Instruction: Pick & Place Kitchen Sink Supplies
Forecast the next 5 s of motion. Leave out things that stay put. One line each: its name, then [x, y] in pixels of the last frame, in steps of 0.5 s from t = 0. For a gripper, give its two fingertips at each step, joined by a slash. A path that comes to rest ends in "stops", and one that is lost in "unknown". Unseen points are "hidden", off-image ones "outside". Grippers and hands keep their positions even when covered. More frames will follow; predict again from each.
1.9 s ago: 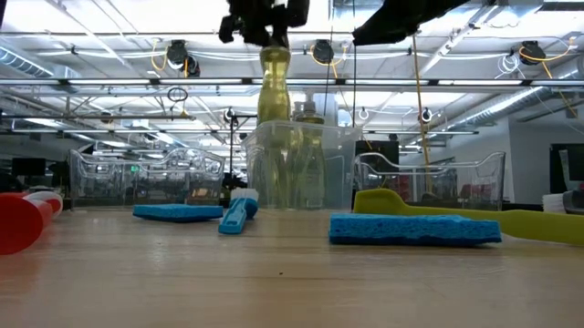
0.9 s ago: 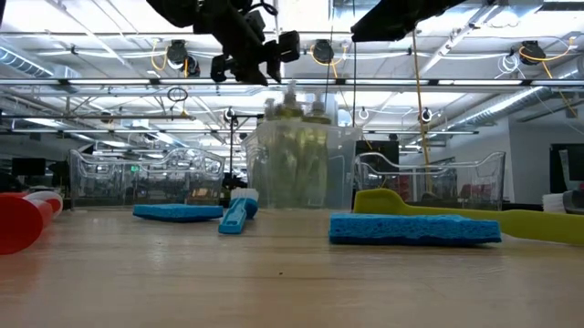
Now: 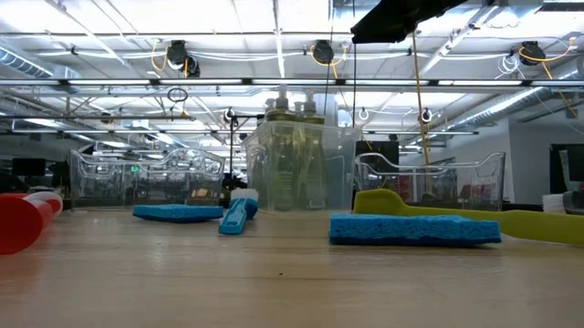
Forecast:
red dish brush: [24, 219] [24, 219] [24, 219] [24, 219] [24, 219] [22, 219] [55, 185] [88, 151] [164, 10] hidden hidden
robot's left gripper: outside [192, 17]/[203, 2] [65, 76]/[88, 71] [11, 107]/[39, 108] outside/[48, 171] outside/[51, 224] [26, 219]/[42, 218] [115, 154]/[126, 150] [195, 24]/[201, 16] outside outside
robot's right gripper: [353, 30]/[354, 40] [353, 30]/[354, 40] [353, 30]/[354, 40] [353, 30]/[355, 40] [353, 31]/[355, 41] [353, 31]/[355, 41] [353, 31]/[355, 41] [353, 30]/[355, 40] [353, 9]/[351, 27] outside outside

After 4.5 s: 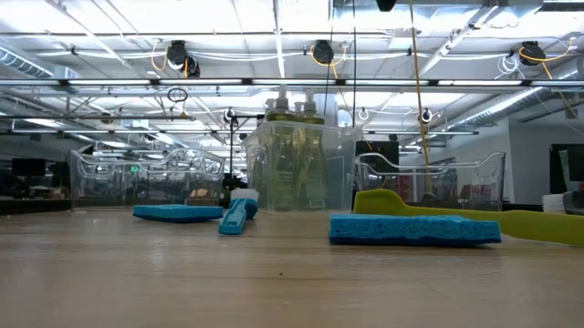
red dish brush: hidden hidden hidden hidden hidden [325, 1] [361, 15] [406, 33] [423, 82] [432, 124] [437, 145]
robot's right gripper: outside outside outside outside outside outside outside [405, 37]/[406, 40] [430, 98]/[430, 97] [453, 131]/[451, 129] [471, 145]/[468, 144]

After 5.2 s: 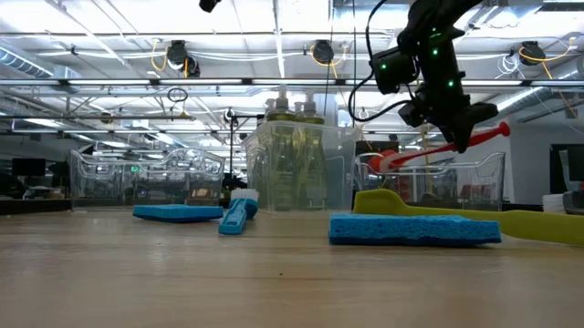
red dish brush: [438, 149] [434, 151] [437, 154] [443, 161] [444, 174] [440, 178] stops
robot's left gripper: outside outside outside outside outside [259, 7]/outside [249, 69]/[275, 33] [222, 177]/[263, 165] [233, 204]/[274, 194] [241, 209]/[268, 203] [253, 206]/[258, 205]
robot's right gripper: [465, 150]/[462, 148] [463, 154]/[459, 153] [468, 154]/[464, 154] [475, 153]/[469, 152] [475, 153]/[463, 152] [501, 123]/[491, 119] [465, 82]/[465, 88] [460, 71]/[462, 79] [457, 70]/[459, 78] [457, 70]/[459, 78] [449, 66]/[451, 75]

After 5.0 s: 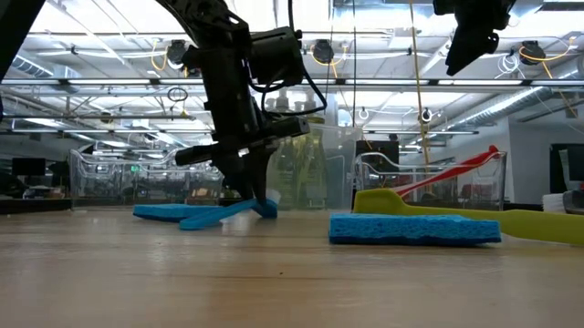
blue dish brush: [234, 210] [251, 199] hidden hidden hidden [336, 1] [334, 1] [333, 1] [331, 1] [336, 1] [338, 2]
robot's left gripper: [253, 206]/[258, 205] [276, 196]/[281, 193] [335, 44]/[338, 38] outside outside outside outside outside outside outside outside
robot's right gripper: [449, 66]/[451, 75] [450, 66]/[451, 75] [424, 15]/[420, 39] outside/[368, 10] outside/[350, 5] outside/[339, 4] outside outside outside/[340, 3] outside/[336, 13] outside/[327, 14]

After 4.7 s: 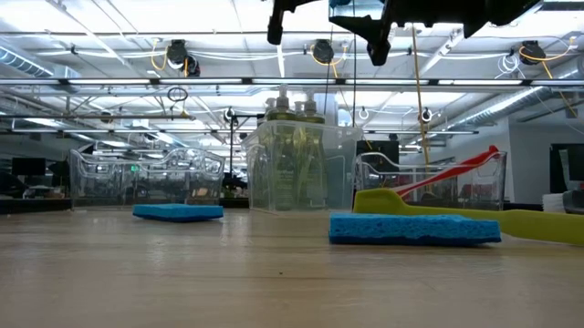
blue dish brush: [339, 1] [338, 3] [332, 7] [361, 40] [398, 82] [421, 120] [424, 144] [443, 165] [450, 177] [445, 189] [441, 202]
robot's left gripper: outside outside outside outside outside [335, 2]/outside outside outside outside outside outside
robot's right gripper: outside/[332, 16] outside/[328, 9] [329, 2]/[328, 3] [374, 54]/[374, 54] [407, 82]/[407, 82] [422, 128]/[422, 128] [427, 148]/[426, 148] [443, 168]/[442, 168] [451, 181]/[450, 180] [442, 171]/[439, 168] [455, 99]/[459, 103]

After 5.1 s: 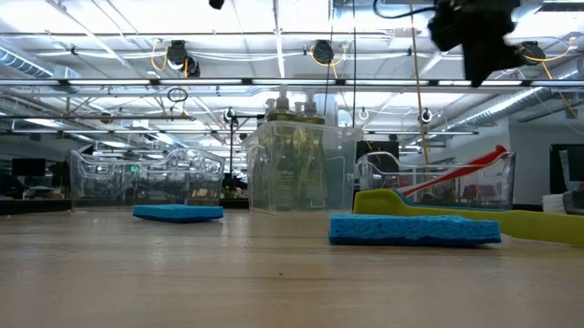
dark gray dish brush: [569, 204] [569, 204] [569, 204] [569, 204] [575, 204] [577, 204] [529, 137] hidden hidden [447, 28] [451, 40]
robot's right gripper: [470, 81]/[474, 87] [532, 52]/[546, 58] [540, 90]/[574, 98] [544, 185]/outside outside outside [513, 146]/[515, 147] outside outside [440, 14]/[441, 15] [427, 60]/[427, 60]

